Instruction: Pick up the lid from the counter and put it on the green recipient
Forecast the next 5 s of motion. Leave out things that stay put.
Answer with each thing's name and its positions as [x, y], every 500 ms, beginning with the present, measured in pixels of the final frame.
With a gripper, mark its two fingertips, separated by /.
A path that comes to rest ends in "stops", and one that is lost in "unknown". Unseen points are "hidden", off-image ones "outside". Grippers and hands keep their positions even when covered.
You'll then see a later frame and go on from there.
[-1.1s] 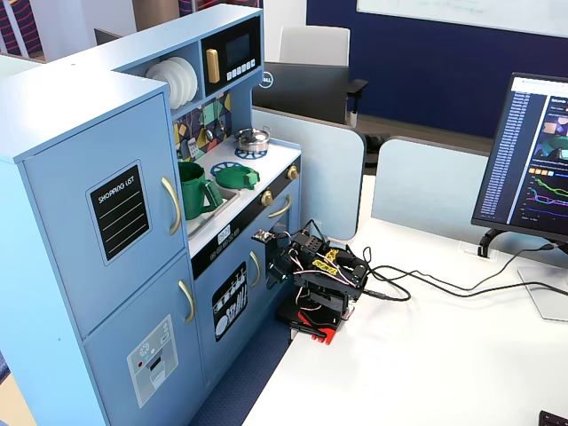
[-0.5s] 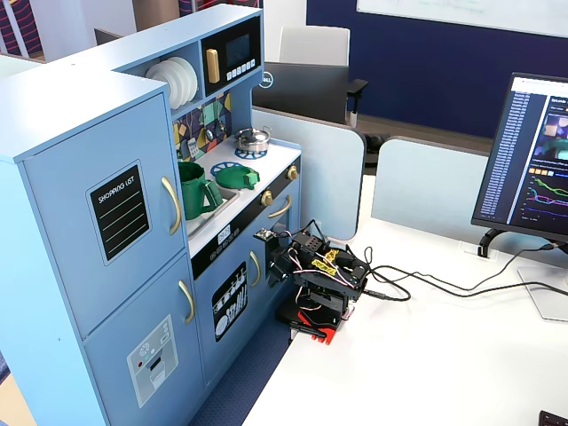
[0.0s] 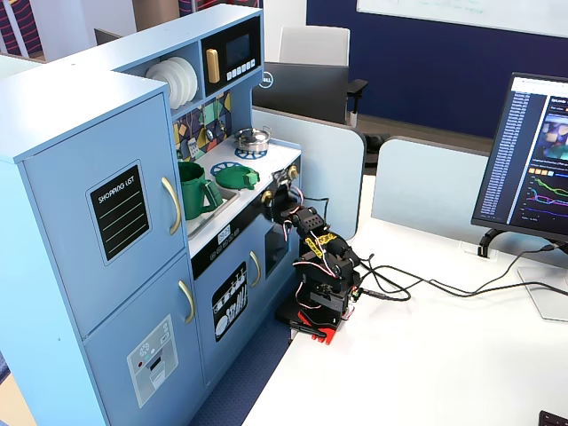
green lid: [236, 178] [236, 178] [236, 178] [236, 178] [221, 165] [205, 152] [196, 158] [190, 167] stops
black robot gripper: [261, 213]/[264, 209] [254, 202]/[260, 198] [248, 191]/[256, 186] [241, 180]/[251, 175] [229, 167]/[238, 162] [216, 154]/[225, 150] [206, 158]/[214, 153] [198, 166]/[207, 159] [190, 169]/[204, 157] [215, 190]/[229, 178] [240, 217]/[252, 206]

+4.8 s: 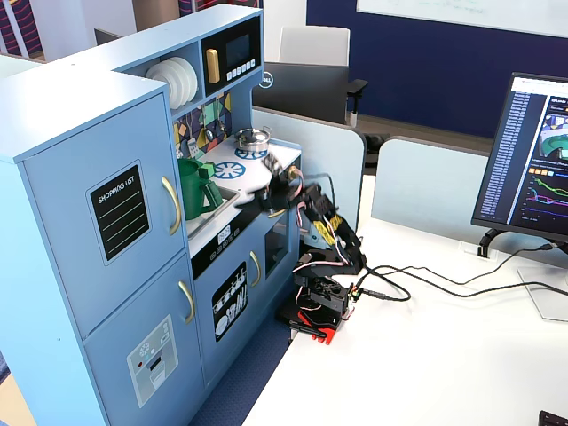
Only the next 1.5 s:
black robot gripper: [235, 206]/[248, 193] [247, 235]/[256, 226] [258, 264]/[264, 258] [267, 287]/[270, 284]

